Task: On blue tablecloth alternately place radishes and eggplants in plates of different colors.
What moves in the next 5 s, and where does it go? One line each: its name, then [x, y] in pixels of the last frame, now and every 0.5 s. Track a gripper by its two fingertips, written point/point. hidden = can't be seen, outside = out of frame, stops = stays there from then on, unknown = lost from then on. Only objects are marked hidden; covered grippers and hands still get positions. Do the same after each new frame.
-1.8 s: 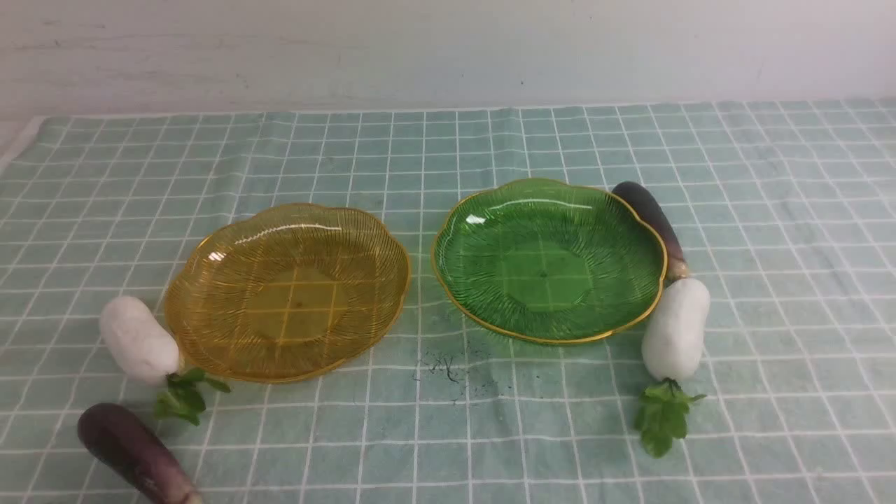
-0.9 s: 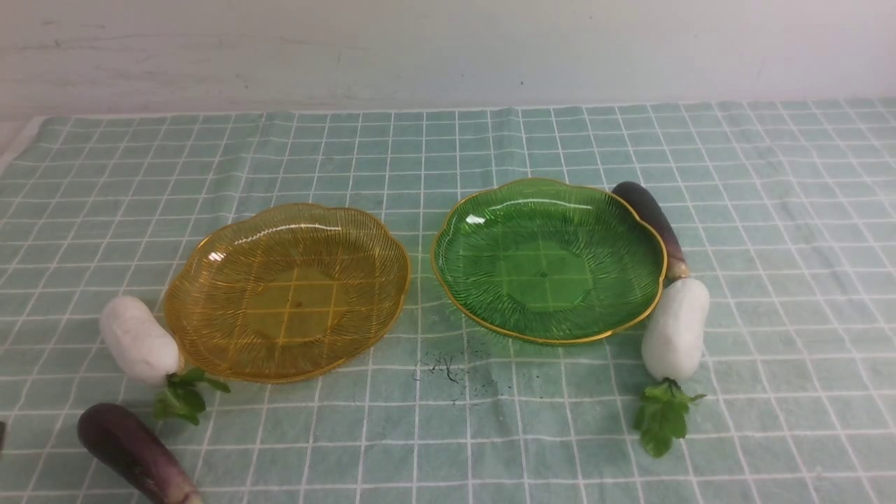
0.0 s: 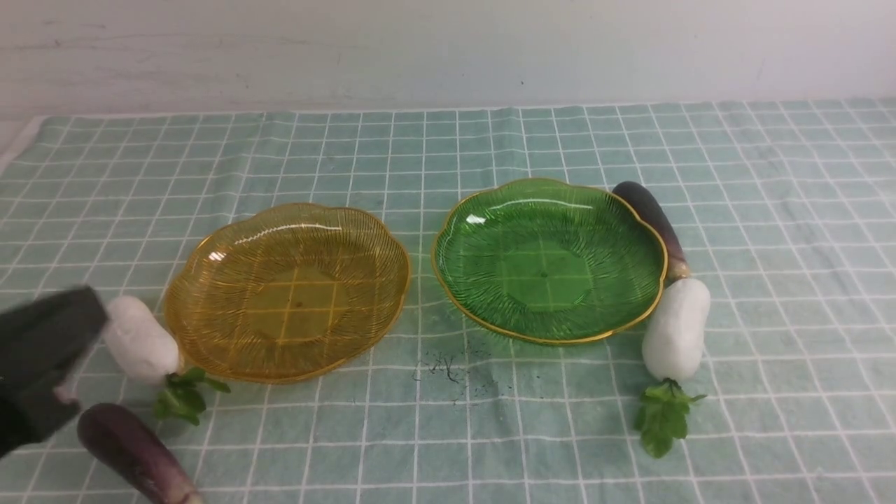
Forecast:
purple eggplant with green stem: [136, 455] [136, 455] [136, 455] [136, 455] [123, 451] [171, 207] [245, 252] [282, 272] [300, 281] [291, 277] [280, 272]
white radish with green leaves: [673, 356] [673, 356] [673, 356] [673, 356] [673, 356] [673, 356] [673, 356] [678, 357] [708, 293] [620, 236] [556, 247]
robot's left gripper: [82, 300]/[82, 300] [106, 462]/[109, 462] [103, 460]/[119, 451] [95, 481]/[168, 431] [107, 462]/[143, 441] [154, 215]/[190, 206] [232, 245]/[263, 237] [225, 234]/[273, 222] [149, 229]/[149, 229] [144, 302]/[144, 302] [80, 334]/[135, 318]
robot's right gripper: outside outside outside [858, 355]/[858, 355] [821, 329]/[821, 329] [751, 269]/[765, 270] [676, 315]/[736, 325] [655, 340]/[709, 353] [709, 308]/[752, 319] [592, 204]/[627, 213] [571, 226]/[625, 240]

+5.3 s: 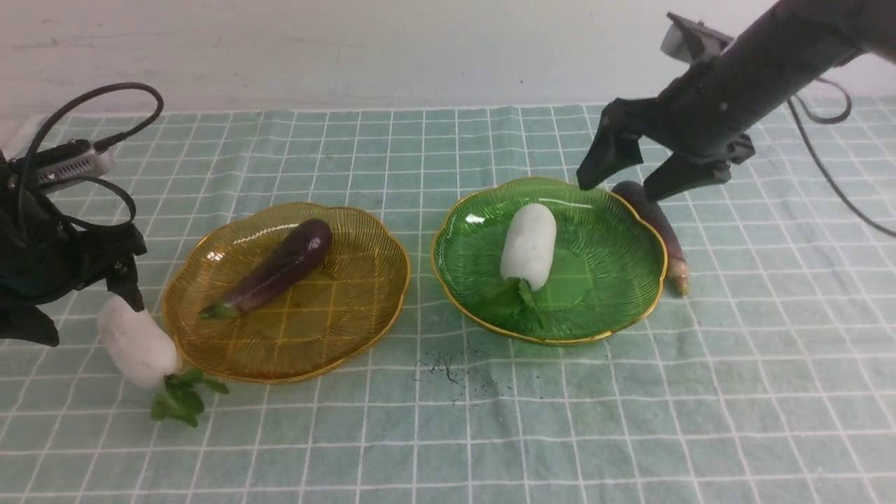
white radish with green leaves: [525, 262] [568, 266] [550, 265] [556, 265] [556, 265] [568, 265] [591, 263] [610, 260] stops
white radish with green leaves: [151, 356] [153, 357] [87, 318] [325, 217] [483, 256] [505, 261] [534, 260] [542, 260] stops
dark eggplant with pale stem: [654, 230] [654, 230] [654, 230] [654, 230] [654, 230] [657, 229] [663, 228] [664, 227] [669, 230] [699, 206] [722, 121]
robot's left gripper: [59, 331]/[134, 302] [91, 347]/[155, 317] [55, 310]/[106, 293] [368, 147]/[409, 136] [474, 224]/[511, 216] [471, 222]/[514, 214] [437, 188]/[484, 185] [406, 159]/[420, 161] [377, 195]/[385, 197] [363, 209]/[371, 211] [262, 129]/[272, 132]
robot's right gripper: [584, 182]/[642, 193] [626, 96]/[690, 100] [665, 107]/[728, 100] [721, 146]/[777, 134] [659, 183]/[705, 180] [628, 202]/[671, 205] [626, 199]/[668, 202] [626, 182]/[668, 187] [630, 189]/[671, 193] [657, 199]/[687, 202] [687, 39]/[720, 49]

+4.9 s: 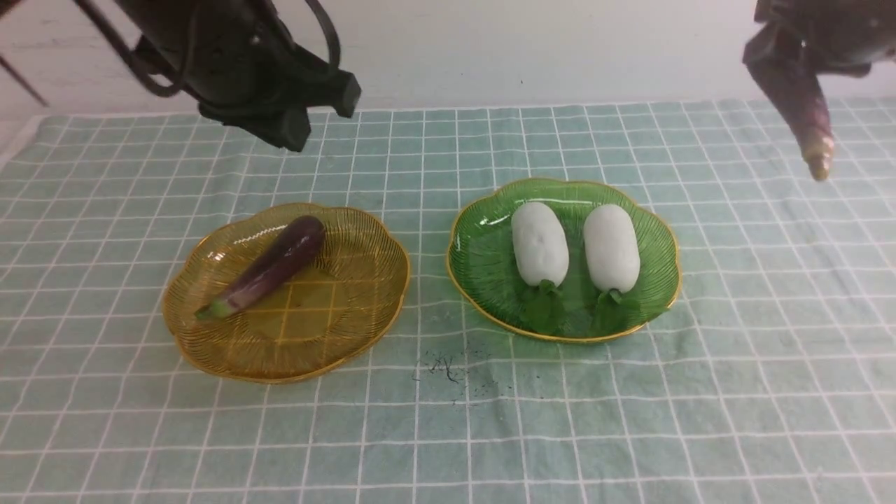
dark eggplant with pale stem: [795, 99] [430, 207] [331, 296] [291, 331] [266, 336] [274, 332] [278, 331] [282, 329] [291, 323] stops
robot's left gripper: [288, 135]/[298, 137] [134, 235]/[146, 237] outside/[10, 362] outside outside [99, 355]/[111, 356] [112, 305]/[124, 307] [59, 338]/[72, 341] [46, 342]/[58, 345] [46, 460]/[59, 462] outside
robot's right gripper: [745, 59]/[780, 68] [373, 157]/[406, 164] [288, 223]/[331, 238] [383, 95]/[409, 110] outside outside outside outside stops

